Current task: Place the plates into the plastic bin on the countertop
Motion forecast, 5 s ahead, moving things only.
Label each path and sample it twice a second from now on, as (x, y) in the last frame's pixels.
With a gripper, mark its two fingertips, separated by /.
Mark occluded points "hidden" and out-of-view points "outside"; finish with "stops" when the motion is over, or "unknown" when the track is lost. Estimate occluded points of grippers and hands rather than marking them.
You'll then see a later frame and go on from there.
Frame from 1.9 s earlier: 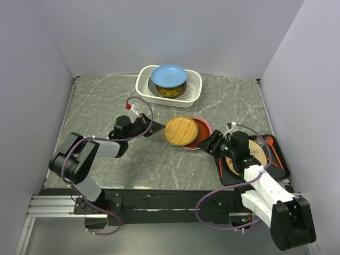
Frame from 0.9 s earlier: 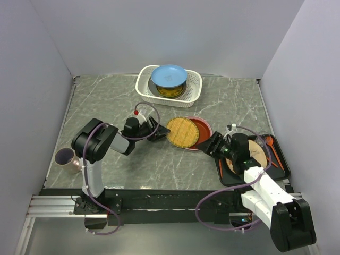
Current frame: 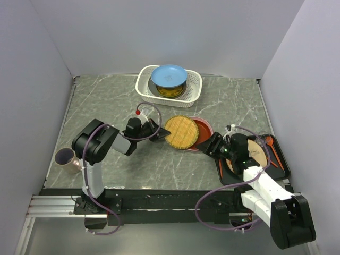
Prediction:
yellow woven plate: (181, 132) (177, 131) (174, 134) (174, 141) (174, 146) (173, 145) (175, 148) (171, 140) (168, 126) (170, 106) (172, 89)
robot's left gripper: (170, 133)/(170, 132) (165, 132)/(165, 131) (161, 134)/(161, 134) (163, 143)/(163, 143) (162, 145)/(163, 145) (160, 147)/(164, 145) (157, 148)/(165, 145) (143, 144)/(155, 140) (139, 148)/(151, 144) (138, 153)/(150, 149) (141, 154)/(153, 150)
robot's right gripper: (196, 146)/(203, 150) (196, 145)/(203, 149) (189, 147)/(194, 150) (183, 149)/(189, 153) (181, 149)/(185, 151) (182, 149)/(182, 149) (183, 151)/(183, 151) (180, 143)/(180, 143) (177, 128)/(177, 128) (179, 109)/(179, 109) (179, 93)/(179, 93)

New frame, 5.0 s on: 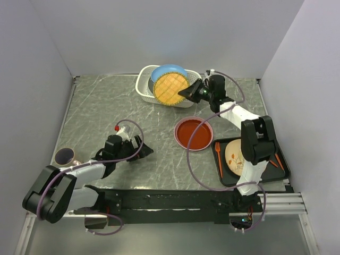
yellow woven plate: (172, 88) (172, 77) (172, 67) (172, 71) (172, 74) (172, 78) (172, 80) (171, 82) (170, 80) (169, 79) (166, 75)
robot's right gripper: (179, 93)/(179, 93) (178, 83)/(178, 84) (179, 72)/(179, 72) (178, 74)/(179, 74) (178, 79)/(178, 80) (176, 81)/(179, 86) (176, 73)/(181, 80) (178, 83)/(183, 90) (177, 77)/(182, 83) (174, 83)/(178, 88) (177, 77)/(182, 82)

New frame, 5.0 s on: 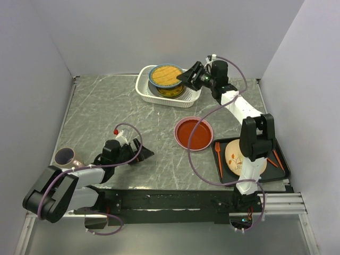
robot's left gripper: (143, 156)/(153, 153) (142, 157)/(152, 153) (146, 149)/(157, 146) (155, 138)/(166, 136) (164, 131)/(175, 129) (175, 131)/(185, 130) (178, 129)/(189, 129) (178, 130)/(189, 130) (182, 133)/(184, 133) (182, 133)/(182, 133) (179, 129)/(179, 129)
robot's right gripper: (177, 78)/(182, 83) (180, 90)/(185, 95) (187, 109)/(192, 114) (197, 129)/(204, 133) (199, 136)/(205, 140) (205, 136)/(211, 141) (207, 137)/(213, 142) stops

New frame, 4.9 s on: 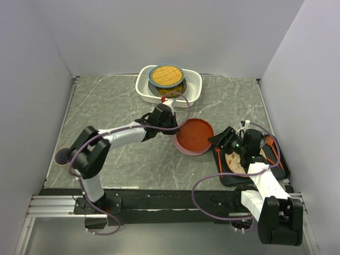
red scalloped plate: (195, 134) (193, 134) (195, 140) (194, 142) (187, 145) (185, 130) (179, 106) (175, 91) (171, 79) (169, 75) (166, 70)
robot's left gripper: (179, 130)/(179, 130) (175, 129)/(175, 129) (179, 134)/(179, 134) (172, 136)/(184, 137) (161, 135)/(177, 136) (141, 127)/(156, 125) (134, 136)/(148, 133) (137, 145)/(151, 142) (137, 147)/(151, 144) stops
robot's right gripper: (209, 139)/(214, 143) (207, 136)/(212, 141) (206, 145)/(206, 145) (206, 146)/(206, 146) (199, 148)/(199, 148) (196, 135)/(197, 135) (189, 109)/(190, 109) (186, 95)/(186, 95) (181, 83)/(182, 84) (177, 77)/(178, 77) (176, 72)/(176, 73)

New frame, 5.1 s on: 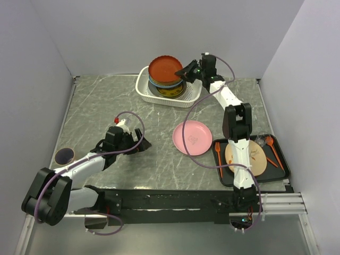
red scalloped plate: (166, 69) (166, 72) (166, 76) stops
robot's left gripper: (137, 147)/(150, 144) (137, 148)/(150, 145) (138, 148)/(151, 145) (138, 148)/(151, 145) (138, 148)/(151, 145) (139, 150)/(152, 147) (145, 149)/(158, 146) (161, 141)/(172, 139) (166, 139)/(176, 137) (165, 139)/(175, 137) (159, 136)/(170, 134)
robot's right gripper: (175, 74)/(175, 75) (175, 76)/(176, 77) (173, 75)/(177, 81) (172, 74)/(177, 81) (175, 71)/(180, 79) (180, 92)/(185, 100) (184, 95)/(190, 103) (194, 116)/(201, 122) (205, 126)/(214, 132) (204, 132)/(212, 136) (206, 134)/(210, 136)

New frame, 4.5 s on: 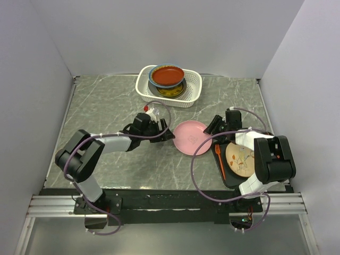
pink plate: (192, 138) (187, 136) (181, 134) (179, 123) (178, 113) (176, 102) (173, 85) (170, 73) (170, 66) (170, 66) (168, 71)
robot's left gripper: (164, 138)/(174, 136) (158, 136)/(169, 134) (147, 133)/(159, 132) (140, 134)/(154, 131) (132, 139)/(146, 135) (131, 145)/(144, 140) (131, 147)/(144, 142) (131, 148)/(144, 143) (133, 150)/(145, 145) (135, 151)/(146, 146) (135, 152)/(146, 147)
robot's right gripper: (204, 132)/(212, 136) (207, 134)/(209, 135) (198, 136)/(198, 136) (200, 133)/(200, 133) (200, 121)/(200, 121) (195, 106)/(195, 106) (192, 91)/(192, 91) (187, 77)/(187, 77) (188, 71)/(188, 71) (187, 72)/(187, 72) (184, 77)/(184, 77)

